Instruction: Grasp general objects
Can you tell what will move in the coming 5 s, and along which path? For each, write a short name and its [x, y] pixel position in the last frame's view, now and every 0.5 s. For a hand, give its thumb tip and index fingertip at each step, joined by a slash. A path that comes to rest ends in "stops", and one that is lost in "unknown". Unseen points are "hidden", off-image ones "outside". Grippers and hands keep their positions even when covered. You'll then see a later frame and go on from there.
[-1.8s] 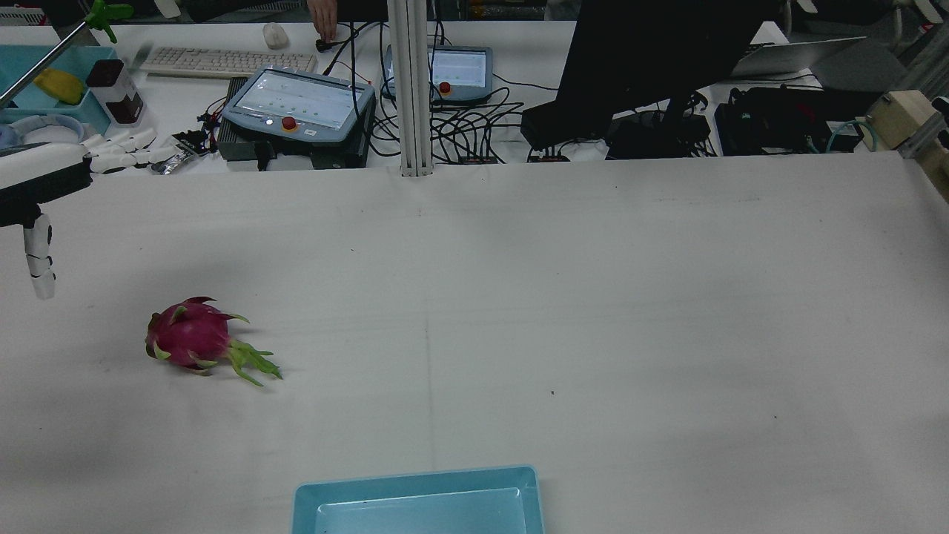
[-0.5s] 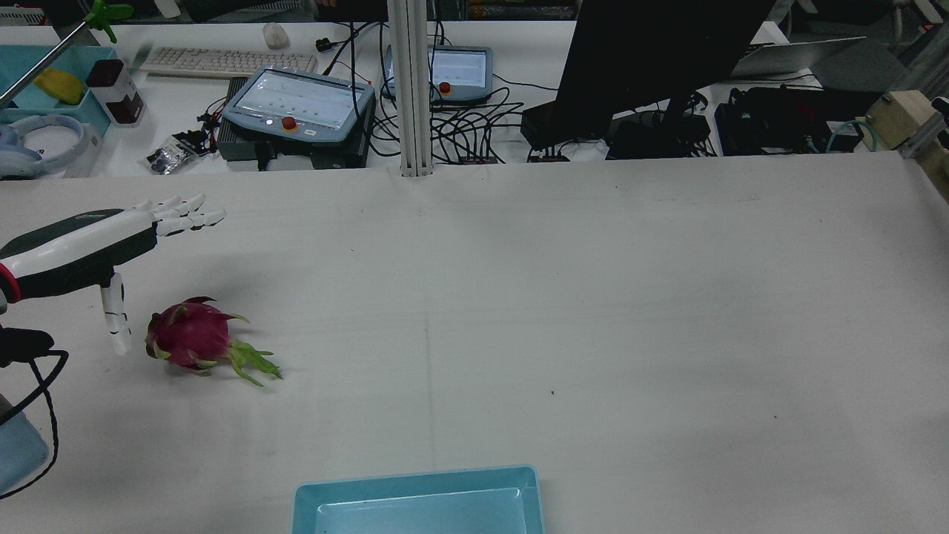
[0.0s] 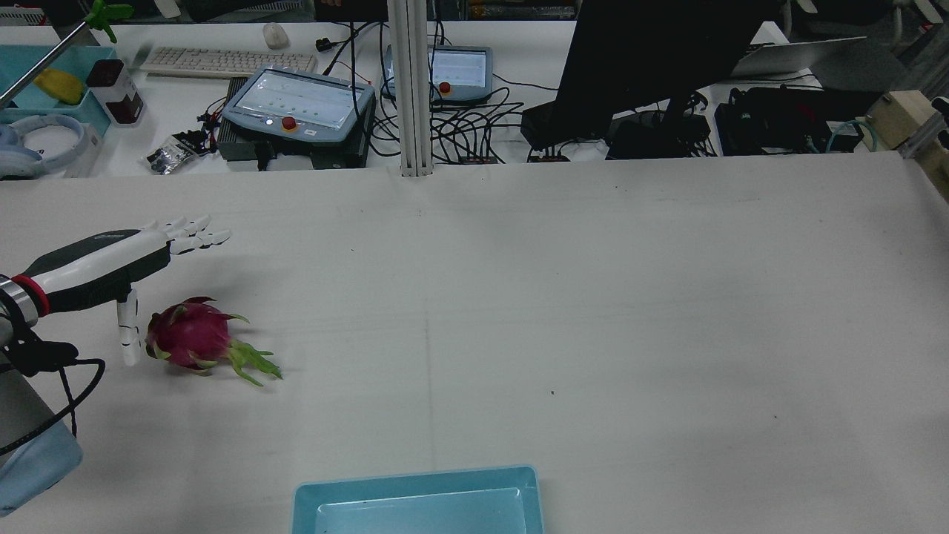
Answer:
five-fingered robot hand: [130, 362]/[230, 234] [119, 372]/[239, 255] [130, 387]/[246, 273] [137, 384]/[244, 274] [144, 380]/[245, 269] [148, 380]/[248, 268] [149, 382]/[249, 275] [150, 382]/[249, 288] [152, 384]/[245, 302] [153, 390]/[229, 317] [156, 393]/[221, 325]

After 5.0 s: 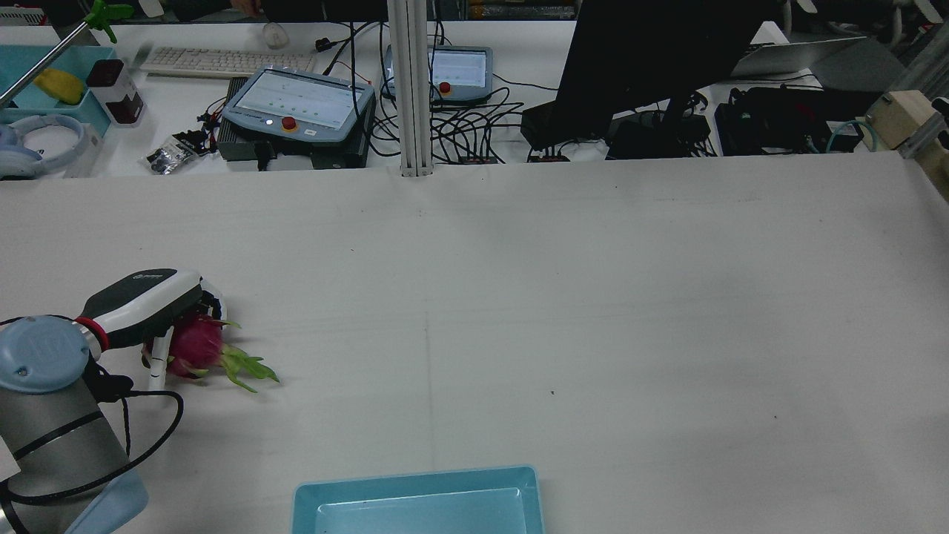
pink dragon fruit: [194, 343] [206, 337] [267, 326] [321, 323] [360, 322] [368, 377] [406, 444] [445, 510] [449, 521] [453, 531] [441, 533]
five-fingered robot hand: [156, 393]/[221, 325] [173, 384]/[233, 314] [227, 371]/[292, 303] [272, 368]/[348, 291] [285, 365]/[394, 288] [273, 411]/[411, 356] [311, 472]/[455, 435] [350, 533]/[500, 513] [371, 533]/[529, 489] [392, 533]/[558, 466] [388, 533]/[556, 446]

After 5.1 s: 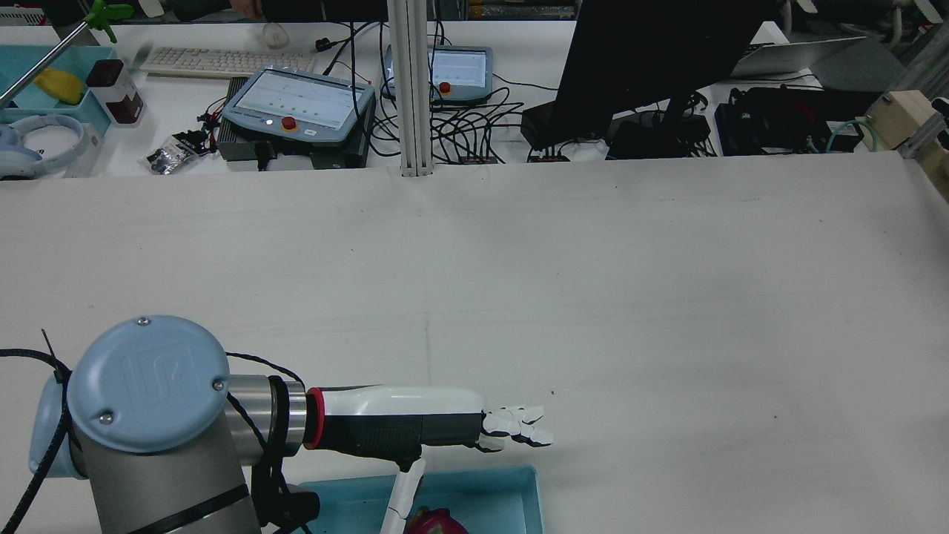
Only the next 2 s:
five-fingered robot hand: [384, 533]/[552, 441] [322, 427]/[485, 314] [276, 327]/[413, 199] [199, 252]/[309, 121] [144, 227]/[242, 101]

